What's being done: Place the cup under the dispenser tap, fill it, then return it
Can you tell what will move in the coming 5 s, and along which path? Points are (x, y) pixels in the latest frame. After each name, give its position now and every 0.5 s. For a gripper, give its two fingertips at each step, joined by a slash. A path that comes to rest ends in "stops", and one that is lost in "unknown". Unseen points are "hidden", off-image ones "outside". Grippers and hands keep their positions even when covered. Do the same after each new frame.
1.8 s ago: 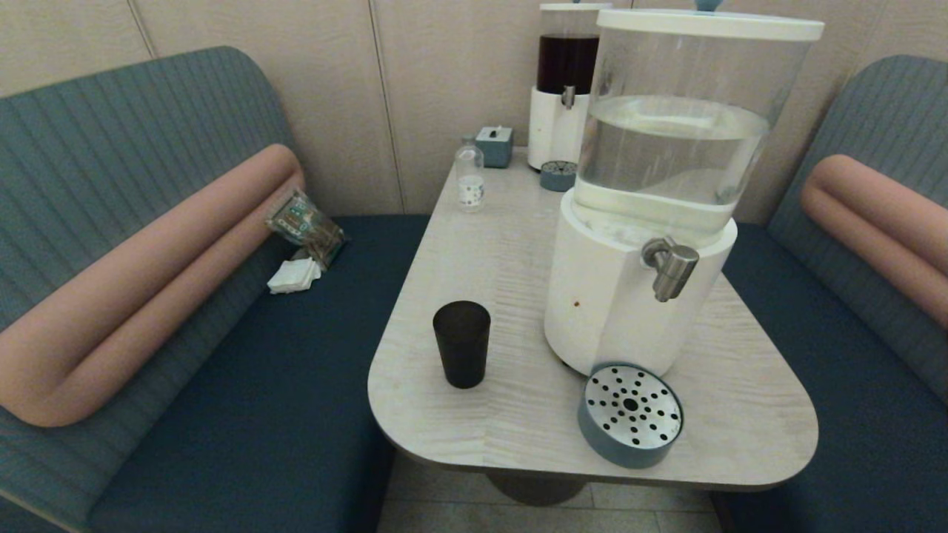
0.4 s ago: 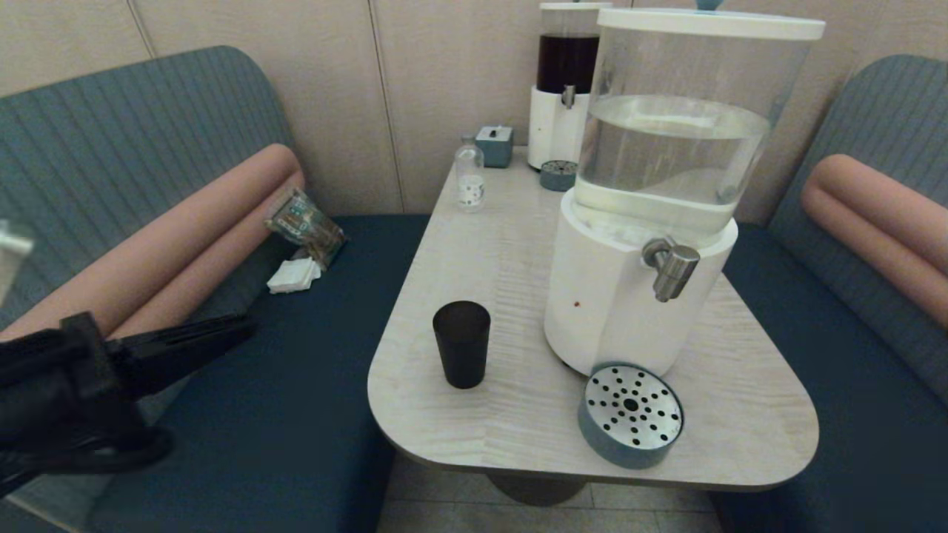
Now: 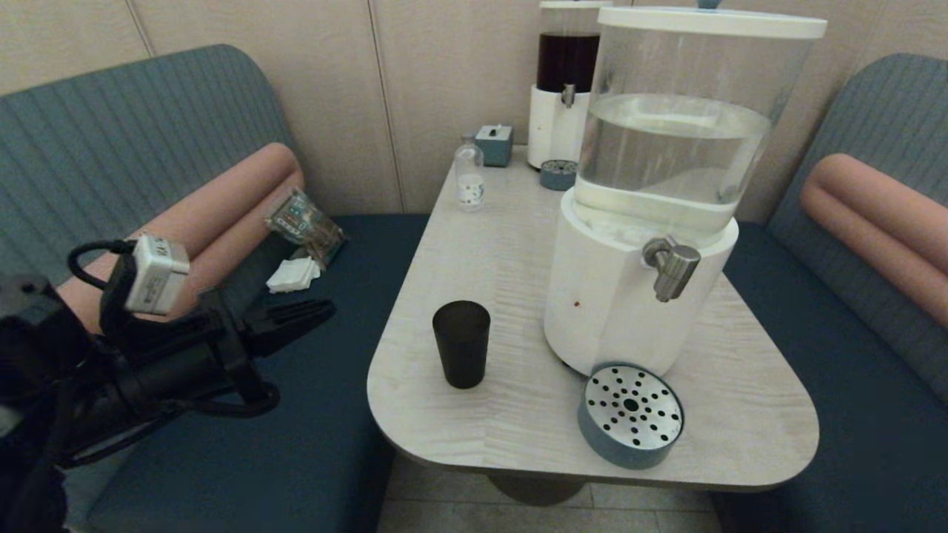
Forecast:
black cup: (462, 343) (462, 343) (462, 343) (466, 339) (471, 331) (471, 329) (470, 324) (480, 335) (525, 340) (580, 342) (621, 351)
left gripper: (333, 311)/(329, 302) (374, 341)/(360, 310) (412, 361)/(394, 315) (447, 359)/(432, 312) (473, 355)/(458, 309) (487, 355)/(470, 307) (485, 344)/(471, 307) (493, 355)/(482, 317) (538, 366)/(526, 321) (593, 373)/(579, 324) (633, 385)/(619, 334)

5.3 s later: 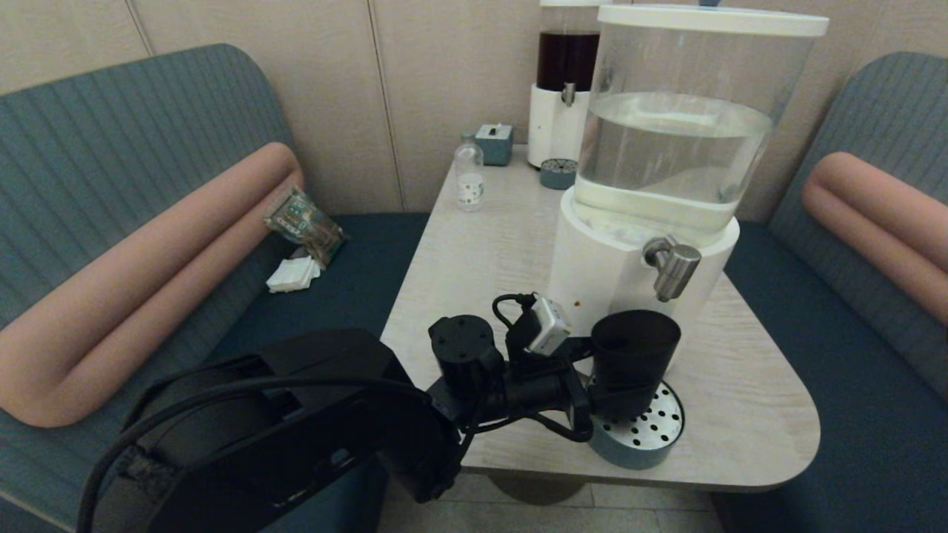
left gripper: (643, 397)/(630, 345) (651, 396)/(634, 346) (655, 400)/(634, 342) (623, 432)/(594, 366) (591, 465)/(555, 391) (374, 341)/(349, 300) (194, 232)/(181, 221) outside outside outside outside

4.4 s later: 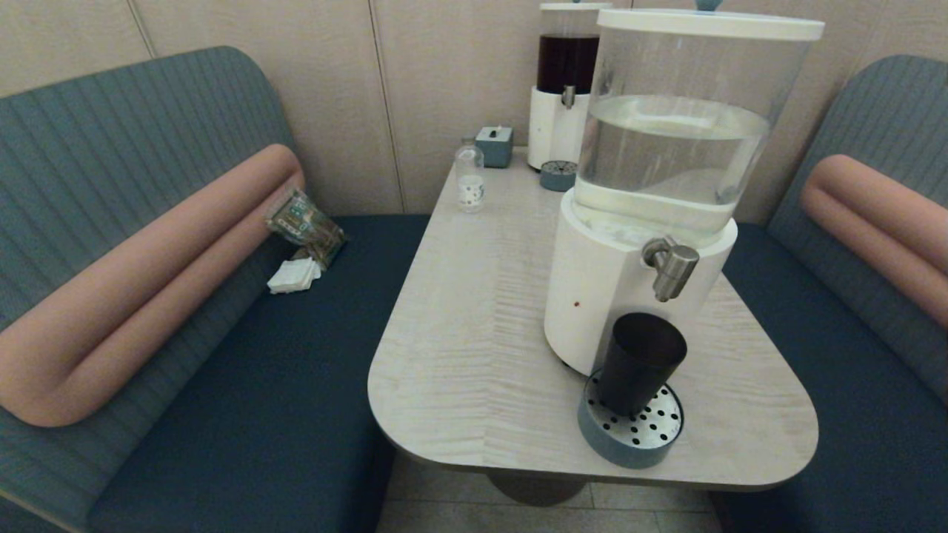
right gripper: outside outside outside outside outside outside (831, 200)/(829, 192) (784, 223)/(783, 217) (728, 237)/(726, 231) (691, 245)/(690, 239) (673, 247)/(671, 241)

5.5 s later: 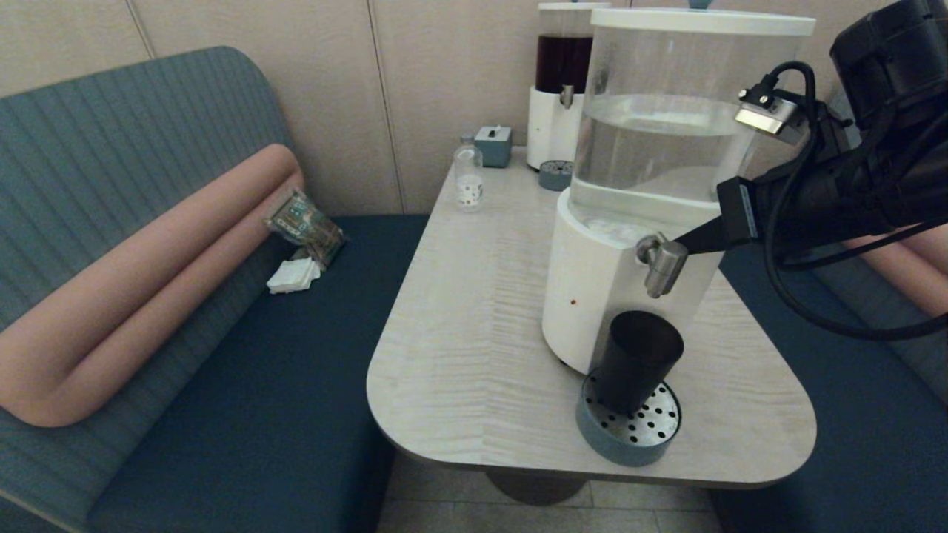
right gripper: (667, 249)/(665, 243) (657, 250)/(655, 244) (655, 252)/(654, 246) (656, 253)/(655, 247) (658, 253)/(657, 247) (661, 253)/(659, 247) (655, 248)/(654, 242) (651, 242)/(649, 237) (647, 237)/(645, 231) (638, 239)/(636, 233) (649, 231)/(649, 225)

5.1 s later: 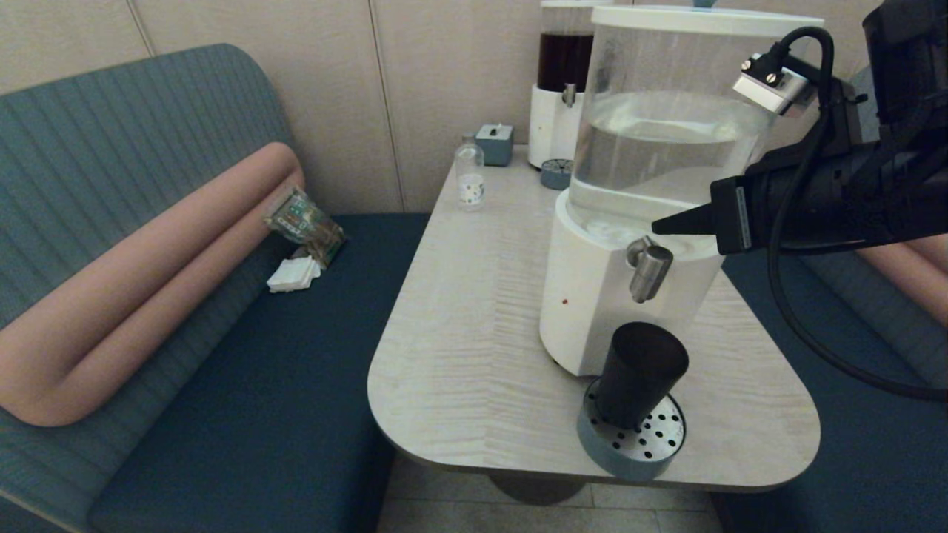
right gripper: (652, 230)/(652, 224) (659, 235)/(657, 229) (648, 241)/(646, 235) (641, 241)/(640, 235) (639, 233)/(638, 227) (640, 218)/(639, 212) (733, 203)/(733, 197) (807, 195)/(807, 188) outside outside outside

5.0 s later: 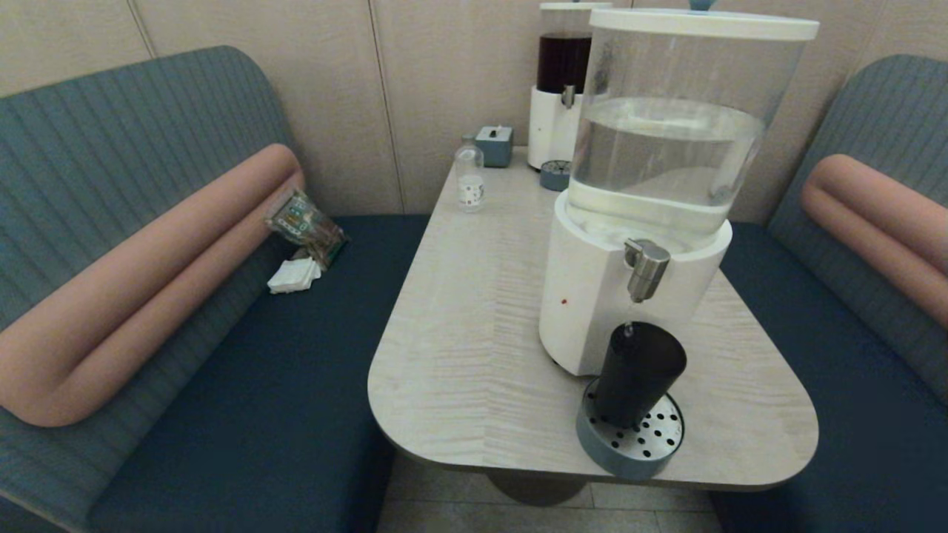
left gripper: outside outside outside outside outside outside outside (416, 94)/(413, 84) (535, 289)/(532, 280) (594, 278)/(591, 269) (615, 266)/(612, 258)

